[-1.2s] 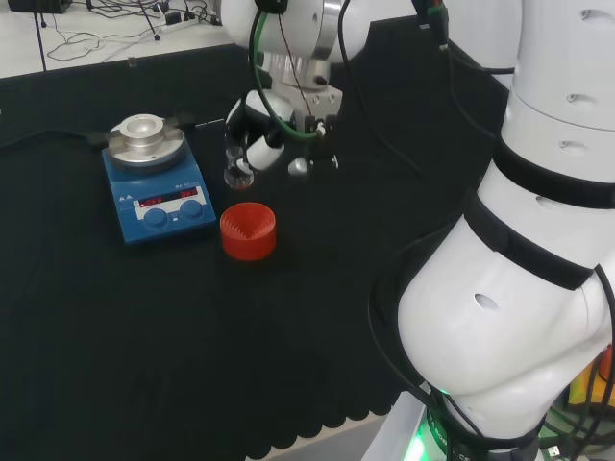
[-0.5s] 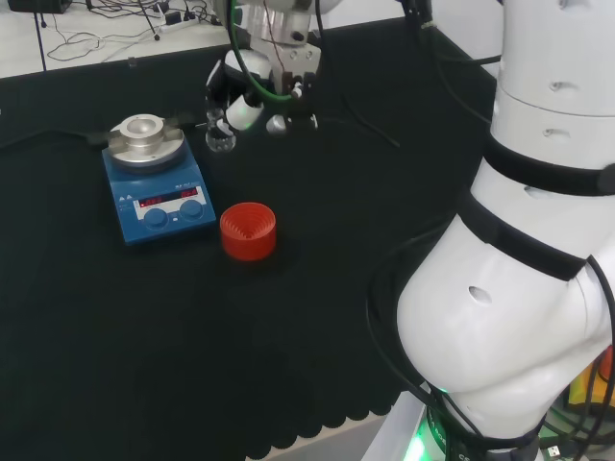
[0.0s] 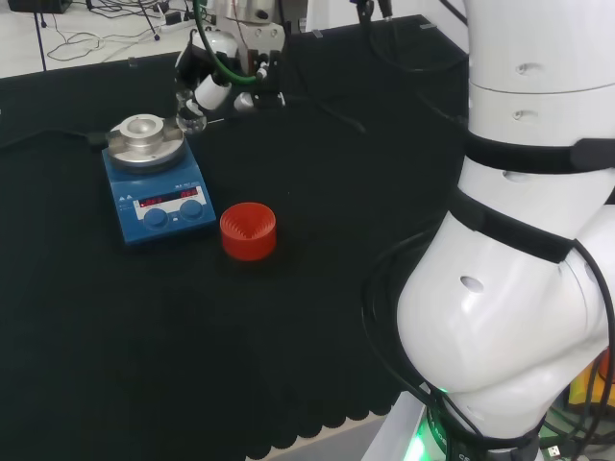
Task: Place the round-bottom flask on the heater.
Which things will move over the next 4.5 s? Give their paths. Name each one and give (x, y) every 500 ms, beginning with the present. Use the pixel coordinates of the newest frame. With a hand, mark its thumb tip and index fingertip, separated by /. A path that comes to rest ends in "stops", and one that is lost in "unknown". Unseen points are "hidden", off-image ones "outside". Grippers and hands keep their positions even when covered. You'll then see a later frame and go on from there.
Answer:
clear glass round-bottom flask: (189, 112) (172, 108) (154, 104) (149, 106) (145, 109) (140, 111) (140, 115) stops
robot hand: (190, 109)/(182, 96) (173, 103)/(164, 92) (155, 98)/(146, 88) (150, 100)/(142, 90) (145, 101)/(137, 92) (140, 103)/(133, 94) (141, 107)/(133, 97) (139, 109)/(131, 97) (136, 105)/(126, 93) (136, 103)/(129, 91)

